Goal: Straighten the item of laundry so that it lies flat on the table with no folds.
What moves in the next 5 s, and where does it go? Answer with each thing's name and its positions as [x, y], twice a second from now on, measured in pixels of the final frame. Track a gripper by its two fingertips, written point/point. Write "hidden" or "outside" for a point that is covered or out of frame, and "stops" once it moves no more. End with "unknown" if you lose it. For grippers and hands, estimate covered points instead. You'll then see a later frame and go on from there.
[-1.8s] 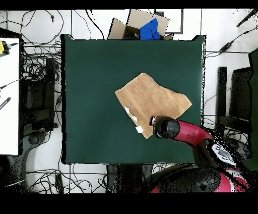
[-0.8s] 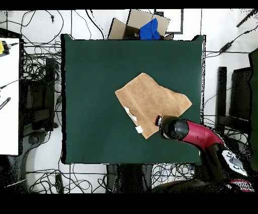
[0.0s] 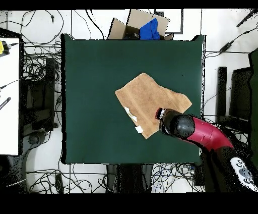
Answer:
gripper: [160, 112]/[168, 114] [156, 112]/[164, 115] [149, 112]/[156, 113] [137, 108]/[145, 110] [133, 107]/[140, 108] [128, 115]/[135, 116] [127, 117]/[134, 119] stops

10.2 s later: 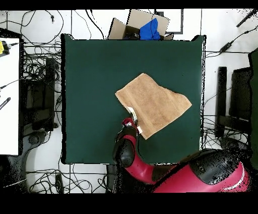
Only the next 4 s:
gripper: [132, 115]/[135, 120] [129, 116]/[134, 121] [127, 118]/[133, 121] [127, 119]/[133, 121] [127, 119]/[134, 121] [127, 118]/[134, 120] stops

